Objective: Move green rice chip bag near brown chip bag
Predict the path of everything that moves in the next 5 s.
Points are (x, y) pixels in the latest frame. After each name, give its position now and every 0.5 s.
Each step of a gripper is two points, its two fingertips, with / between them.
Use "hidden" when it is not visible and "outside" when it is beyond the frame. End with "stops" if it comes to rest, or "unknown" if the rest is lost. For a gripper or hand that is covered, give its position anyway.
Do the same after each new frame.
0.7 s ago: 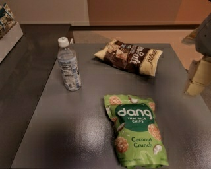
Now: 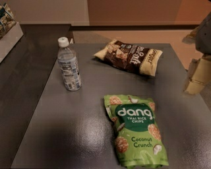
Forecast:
green rice chip bag: (136, 130) (136, 130) (136, 130) (136, 130) (136, 130) (136, 130) (136, 130) (135, 129) (133, 126) (132, 119) (133, 103)
robot gripper: (183, 41)/(187, 95) (185, 50)/(186, 105) (181, 64)/(179, 124) (173, 80)/(168, 147) (164, 96)/(157, 168) (159, 103)/(150, 168) (154, 111)/(143, 168) (149, 111)/(137, 167) (145, 115)/(134, 162) (144, 114)/(135, 149) (147, 98)/(137, 129)

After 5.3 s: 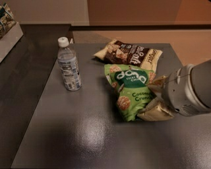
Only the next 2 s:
green rice chip bag: (133, 90) (131, 74) (131, 64) (133, 64) (131, 70)
robot gripper: (148, 86)/(137, 116) (145, 69)/(136, 96) (144, 60)/(136, 84) (146, 59)/(138, 81) (143, 60)/(138, 83)

